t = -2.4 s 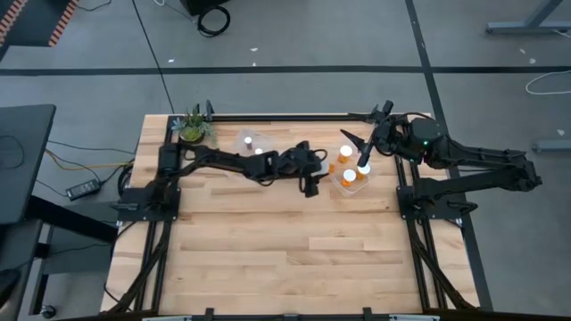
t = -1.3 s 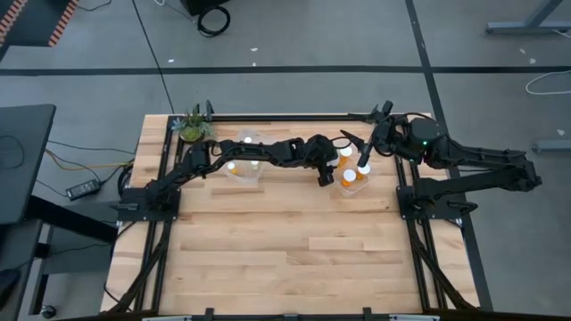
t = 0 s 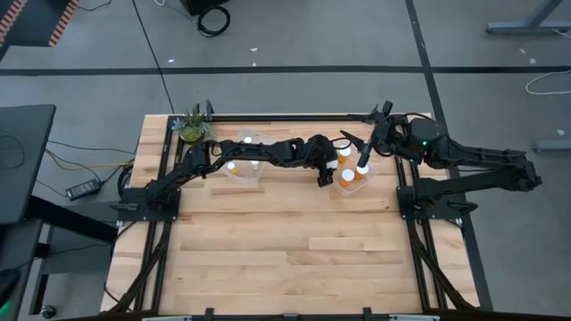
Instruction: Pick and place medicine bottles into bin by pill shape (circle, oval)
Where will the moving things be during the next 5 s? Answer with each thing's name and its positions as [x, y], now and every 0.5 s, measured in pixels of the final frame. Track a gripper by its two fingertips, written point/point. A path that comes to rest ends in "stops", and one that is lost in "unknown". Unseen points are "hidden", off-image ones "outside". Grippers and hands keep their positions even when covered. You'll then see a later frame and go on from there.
robot's left gripper: [332, 155]/[336, 169] [337, 153]/[341, 167] [323, 161]/[324, 175] [297, 177]/[297, 187] [277, 181]/[277, 191] [260, 172]/[260, 183] [243, 162]/[245, 172] [230, 169]/[233, 177] [230, 189]/[231, 195] [230, 192]/[230, 195] [224, 183]/[224, 183]
robot's right gripper: [340, 131]/[347, 115] [340, 131]/[347, 116] [341, 134]/[347, 119] [339, 159]/[339, 142] [341, 153]/[340, 137] [341, 150]/[340, 134] [342, 145]/[342, 130] [344, 147]/[343, 132] [341, 164]/[339, 152] [345, 169]/[344, 157] [351, 170]/[349, 158]

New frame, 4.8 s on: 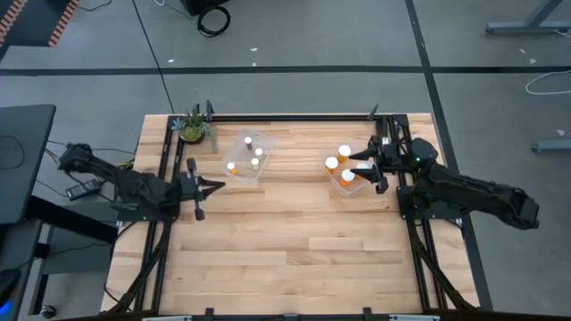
robot's left gripper: [225, 184]/[225, 185] [227, 194]/[227, 194] [228, 191]/[228, 191] [228, 193]/[228, 194] [228, 194]/[228, 195] [229, 197]/[229, 197] [230, 198]/[229, 199] [230, 198]/[229, 199] [225, 193]/[225, 194] stops
robot's right gripper: [350, 169]/[348, 156] [353, 166]/[352, 153] [348, 170]/[348, 159] [346, 180]/[345, 168] [347, 194]/[346, 181] [348, 205]/[347, 192] [348, 202]/[347, 191] [348, 202]/[347, 191] [350, 199]/[349, 188] [362, 189]/[361, 178] [356, 186]/[357, 176]

